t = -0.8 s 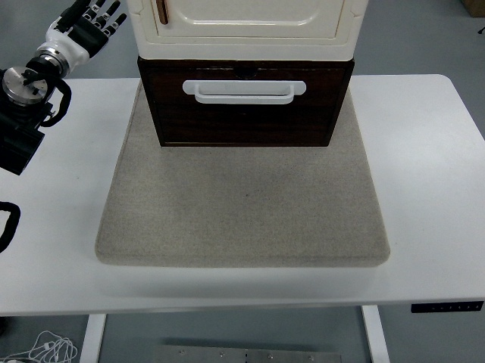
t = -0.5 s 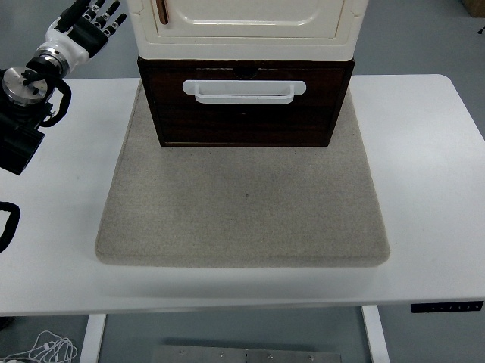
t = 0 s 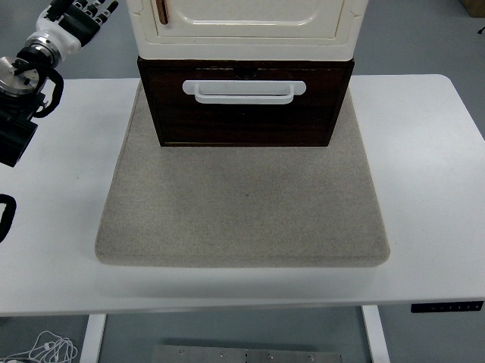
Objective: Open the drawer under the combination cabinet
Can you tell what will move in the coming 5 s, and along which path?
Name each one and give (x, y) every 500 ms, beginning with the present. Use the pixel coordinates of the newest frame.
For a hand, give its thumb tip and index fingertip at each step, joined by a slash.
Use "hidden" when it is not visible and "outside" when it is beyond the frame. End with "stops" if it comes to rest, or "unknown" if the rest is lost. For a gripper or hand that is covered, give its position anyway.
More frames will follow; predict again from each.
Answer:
black and white robot hand: (73, 0)/(86, 0) outside outside outside outside (306, 104)/(369, 28) (268, 138)/(311, 82) (255, 138)/(292, 82) (247, 138)/(279, 83) (242, 136)/(271, 82) (237, 138)/(265, 87)

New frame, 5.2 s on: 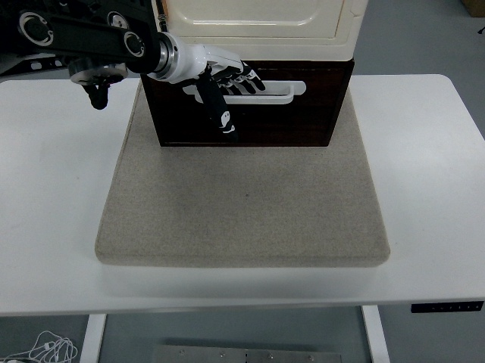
dark wooden drawer with white handle: (246, 92) (246, 92) (247, 96) (248, 100) (248, 104) stops
black and white robot hand: (235, 140)/(263, 89) (233, 146)/(263, 96) (233, 154)/(267, 104) (232, 161)/(271, 114) (232, 166)/(277, 123) (236, 164)/(285, 121) (315, 100)/(402, 29) outside outside outside (60, 1)/(70, 0)

